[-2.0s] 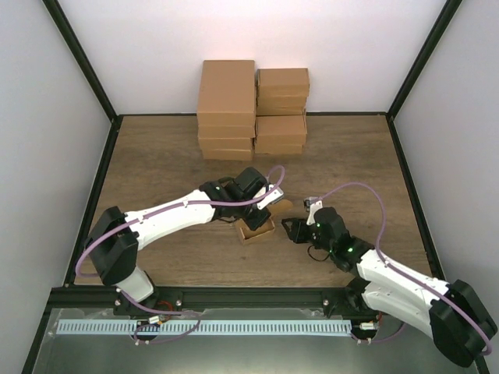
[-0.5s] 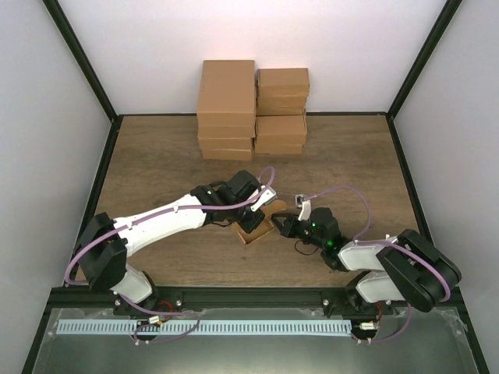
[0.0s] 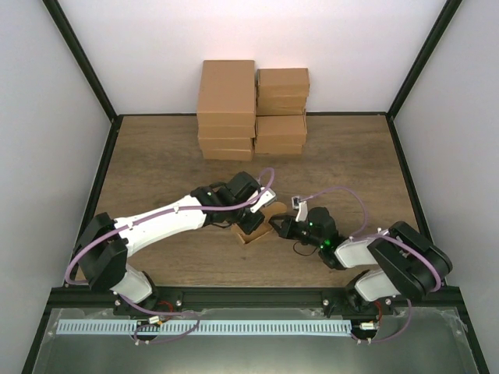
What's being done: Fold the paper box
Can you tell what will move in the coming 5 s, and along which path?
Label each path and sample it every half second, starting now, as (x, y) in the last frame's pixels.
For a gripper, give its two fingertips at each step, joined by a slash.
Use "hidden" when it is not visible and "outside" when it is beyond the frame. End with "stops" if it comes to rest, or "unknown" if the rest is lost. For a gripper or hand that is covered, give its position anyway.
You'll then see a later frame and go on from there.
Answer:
small brown cardboard box with flap: (257, 224) (252, 224) (246, 227) (248, 228) (249, 229) stops
robot's left gripper: (261, 220)/(261, 221) (258, 224)/(258, 224) (251, 226)/(257, 233) (250, 230)/(262, 242) (247, 219)/(265, 235) (214, 208)/(234, 213) (215, 214)/(230, 217) (223, 221)/(233, 222) (220, 217)/(231, 219) (211, 222)/(231, 221) (212, 234)/(230, 227)
robot's right gripper: (268, 219)/(269, 219) (270, 218)/(271, 218) (285, 214)/(286, 214) (288, 206)/(288, 206) (276, 207)/(281, 206) (263, 215)/(275, 211) (252, 216)/(264, 211) (252, 218)/(260, 214) (253, 213)/(262, 209) (255, 217)/(264, 213) (254, 221)/(264, 217)

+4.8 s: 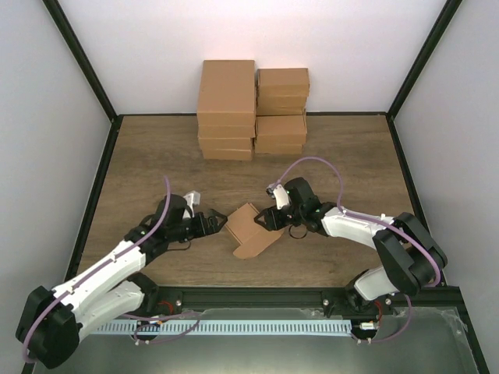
small brown cardboard box with flap: (253, 230) (247, 234) (244, 237) (247, 235) (247, 235) (247, 235) (244, 236) (244, 236) (245, 235) (246, 231) (257, 212)
robot's left gripper: (207, 225)/(227, 219) (218, 233)/(234, 225) (230, 223)/(245, 216) (228, 209)/(245, 205) (218, 214)/(237, 214) (219, 216)/(238, 216) (220, 216)/(239, 217) (220, 216)/(239, 217) (220, 217)/(239, 218) (220, 217)/(239, 218) (223, 196)/(242, 198)
robot's right gripper: (255, 220)/(265, 216) (253, 231)/(262, 227) (256, 240)/(267, 236) (259, 209)/(273, 205) (254, 211)/(265, 208) (252, 215)/(261, 212) (255, 222)/(263, 220) (254, 219)/(261, 217) (256, 218)/(260, 217) (258, 215)/(261, 215) (263, 210)/(267, 211)

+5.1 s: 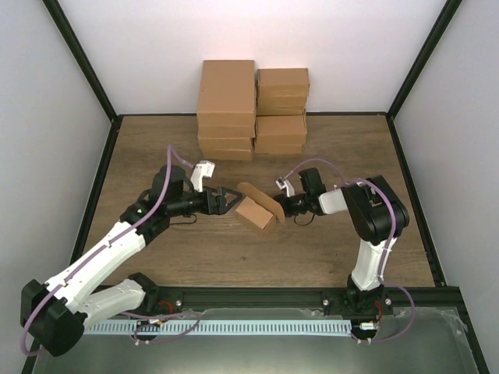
robot's left gripper: (224, 194)/(242, 196) (233, 209)/(243, 209) (234, 205)/(243, 206) (235, 202)/(244, 204) (236, 207)/(241, 207) (238, 208)/(241, 208) (242, 196)/(242, 196) (249, 197)/(249, 197) (250, 196)/(250, 196) (242, 184)/(245, 184) (228, 158)/(249, 164)
robot's right gripper: (263, 209)/(266, 210) (268, 195)/(276, 195) (280, 185)/(293, 183) (259, 203)/(263, 198) (251, 208)/(251, 208) (254, 205)/(254, 205) (262, 210)/(262, 210) (265, 214)/(265, 214) (263, 212)/(264, 212) (248, 199)/(260, 190) (253, 220)/(275, 206)

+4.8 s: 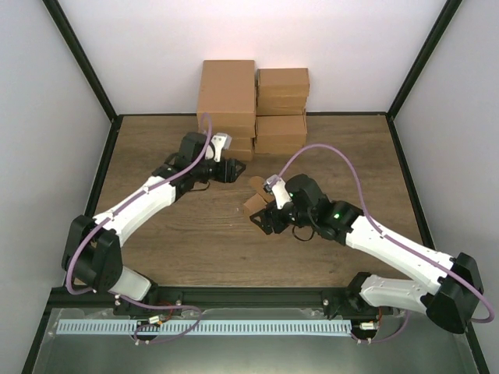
robot's left gripper: (231, 163)/(245, 167) (226, 148)/(249, 156) (234, 153)/(253, 163) (242, 161)/(257, 173) (248, 173)/(256, 180) (248, 179)/(254, 183) (251, 184)/(256, 187) (247, 182)/(261, 192) (247, 177)/(262, 191) (256, 182)/(264, 195) (260, 186)/(263, 190)
robot's right gripper: (251, 218)/(267, 206) (265, 220)/(290, 210) (264, 230)/(288, 220) (266, 230)/(289, 221) (264, 232)/(288, 223) (263, 229)/(285, 221) (266, 222)/(287, 217) stops

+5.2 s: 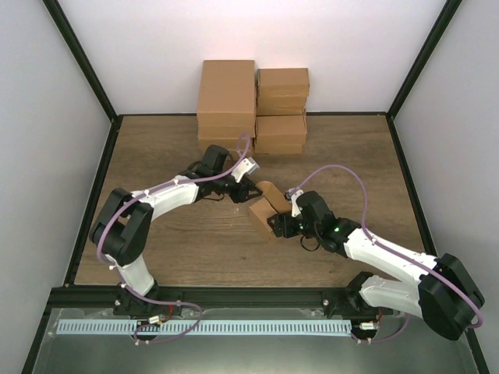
small brown cardboard box with flap: (270, 210) (270, 209) (270, 209) (269, 209) (269, 209) (269, 209) (269, 209) (269, 211) (268, 213) (269, 216) (273, 220)
robot's left gripper: (257, 188)/(261, 193) (256, 180)/(269, 196) (267, 176)/(275, 192) (263, 185)/(269, 193) (262, 187)/(267, 192) (263, 186)/(268, 191) (266, 187)/(267, 188) (260, 192)/(261, 192) (254, 196)/(255, 196) (253, 203)/(254, 203) (257, 206)/(257, 206)
robot's right gripper: (268, 220)/(286, 216) (268, 220)/(286, 216) (268, 220)/(286, 216) (268, 220)/(285, 216) (268, 219)/(284, 215) (268, 219)/(283, 215) (268, 219)/(283, 215) (270, 217)/(284, 214) (270, 216)/(284, 213) (268, 215)/(286, 212) (275, 214)/(296, 210)

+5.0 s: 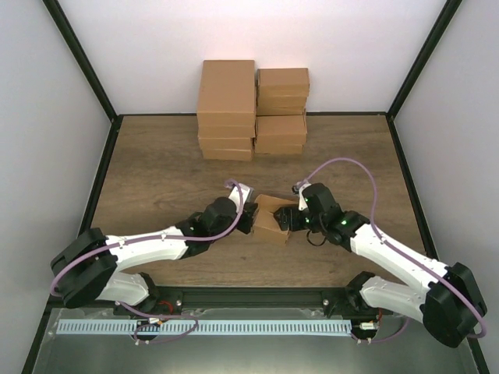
small brown cardboard box with flap: (273, 220) (276, 221) (277, 223) (275, 223) (267, 218) (259, 199) (258, 178) stops
robot's left gripper: (257, 205)/(257, 206) (261, 207)/(261, 207) (262, 208)/(262, 208) (262, 209)/(263, 209) (253, 203)/(254, 203) (242, 189)/(243, 189) (228, 191)/(247, 194) (220, 179)/(239, 181) (222, 179)/(236, 179) (232, 183)/(242, 183) (237, 191)/(244, 190)
robot's right gripper: (275, 214)/(296, 211) (284, 209)/(303, 207) (294, 215)/(302, 214) (295, 219)/(296, 219) (287, 210)/(287, 210) (277, 187)/(277, 187) (271, 179)/(272, 179) (269, 179)/(270, 179) (265, 185)/(271, 183) (254, 179)/(275, 172) (247, 179)/(269, 173)

